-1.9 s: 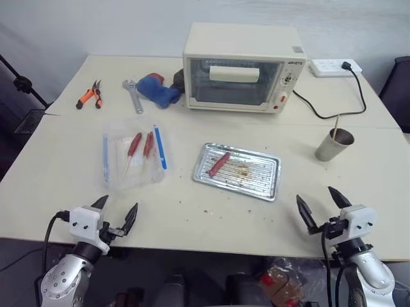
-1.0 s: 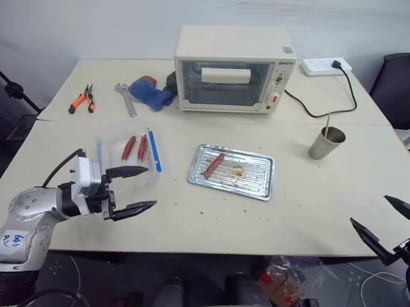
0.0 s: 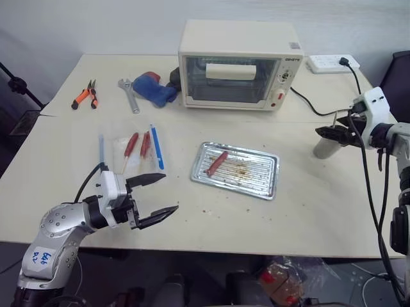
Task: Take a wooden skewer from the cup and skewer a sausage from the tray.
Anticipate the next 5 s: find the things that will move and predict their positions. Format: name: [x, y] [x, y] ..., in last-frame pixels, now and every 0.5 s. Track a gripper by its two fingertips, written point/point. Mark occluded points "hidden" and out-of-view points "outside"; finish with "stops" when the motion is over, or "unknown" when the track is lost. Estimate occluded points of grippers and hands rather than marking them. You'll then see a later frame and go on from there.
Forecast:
wooden skewer: [332, 129] [336, 128] [319, 113] [254, 123] [233, 134] [221, 143] [183, 154] [148, 155] [121, 156] [126, 156] [131, 157]
left gripper: [166, 175]/[179, 206] [166, 173]/[179, 204] [174, 162]/[189, 193] [203, 136]/[223, 167] [222, 134]/[233, 150] [222, 140]/[226, 144] [180, 154]/[183, 159] [147, 155]/[150, 159] [122, 155]/[125, 159] [127, 156]/[129, 159] [131, 156]/[134, 159]
right gripper: [315, 130]/[336, 119] [325, 119]/[330, 115] [317, 86]/[320, 83] [264, 86]/[267, 84] [242, 100]/[245, 98] [242, 123]/[247, 118] [263, 178]/[273, 158] [237, 176]/[241, 150] [211, 175]/[208, 147] [209, 175]/[208, 153] [207, 174]/[208, 159]

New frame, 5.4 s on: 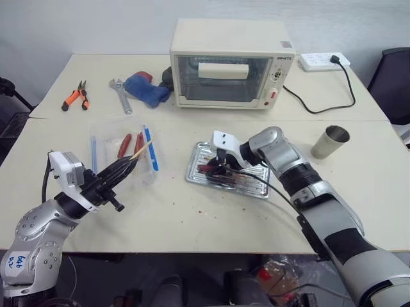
wooden skewer: [135, 157] [147, 169] [163, 184] [175, 191] [174, 190] [174, 190] [176, 189] [176, 194] stops
red sausage: [214, 169] [218, 174] [223, 178] [223, 181] [222, 181] [221, 181] [222, 181] [225, 182] [225, 184] stops
left gripper: [135, 156]/[138, 159] [147, 168]/[149, 171] [162, 182]/[164, 187] [173, 189]/[174, 194] [173, 189]/[174, 193] [172, 189]/[174, 193] [174, 188]/[176, 193] [175, 192]/[176, 197] stops
right gripper: [206, 174]/[208, 164] [210, 177]/[211, 169] [215, 182]/[215, 174] [215, 185]/[215, 177] [214, 185]/[214, 177] [213, 185]/[213, 177] [214, 186]/[214, 177] [217, 188]/[217, 179] [217, 190]/[217, 182] stops

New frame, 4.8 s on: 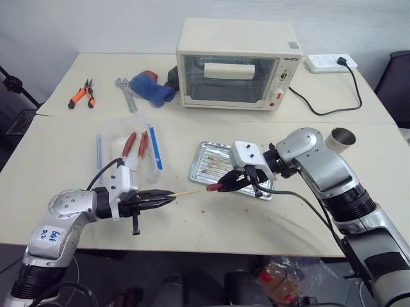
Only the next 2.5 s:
wooden skewer: [176, 194] [179, 194] [181, 193] [189, 192] [204, 190] [204, 189]
red sausage: [225, 185] [224, 186] [223, 186] [223, 187] [235, 188] [233, 187]
left gripper: [175, 193]/[176, 198] [177, 192]/[179, 197] [181, 192]/[182, 197] [188, 190]/[189, 195] [203, 188]/[204, 194] [203, 186]/[204, 192]
right gripper: [218, 191]/[217, 183] [217, 191]/[216, 183] [215, 192]/[214, 184] [212, 193]/[211, 184] [210, 198]/[207, 185] [222, 205]/[217, 182]

